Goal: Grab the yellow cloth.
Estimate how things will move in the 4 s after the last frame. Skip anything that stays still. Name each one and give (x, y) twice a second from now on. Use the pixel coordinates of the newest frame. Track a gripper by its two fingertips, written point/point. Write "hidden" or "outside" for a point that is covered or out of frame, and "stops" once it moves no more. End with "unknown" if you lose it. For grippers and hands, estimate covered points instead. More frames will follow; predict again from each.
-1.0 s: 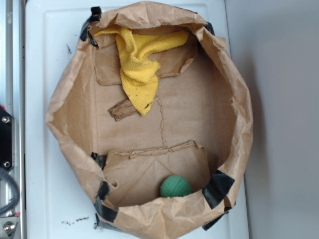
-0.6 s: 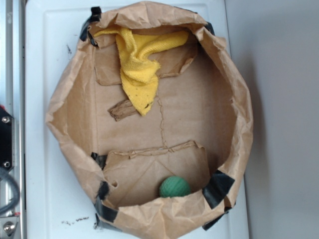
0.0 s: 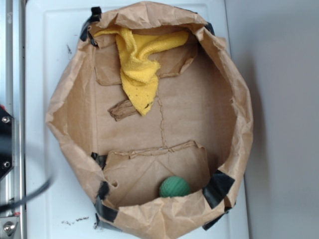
yellow cloth: (142, 64) (142, 64) (142, 64) (141, 65) (140, 68) (140, 71) (141, 73) (145, 79) (159, 97)
black robot gripper: outside (77, 57)/(108, 99) (144, 46)/(171, 84) (139, 49)/(180, 85) (139, 59)/(169, 84) (144, 69)/(158, 79) (151, 73)/(156, 76) (152, 68)/(158, 72) (158, 71)/(163, 74)

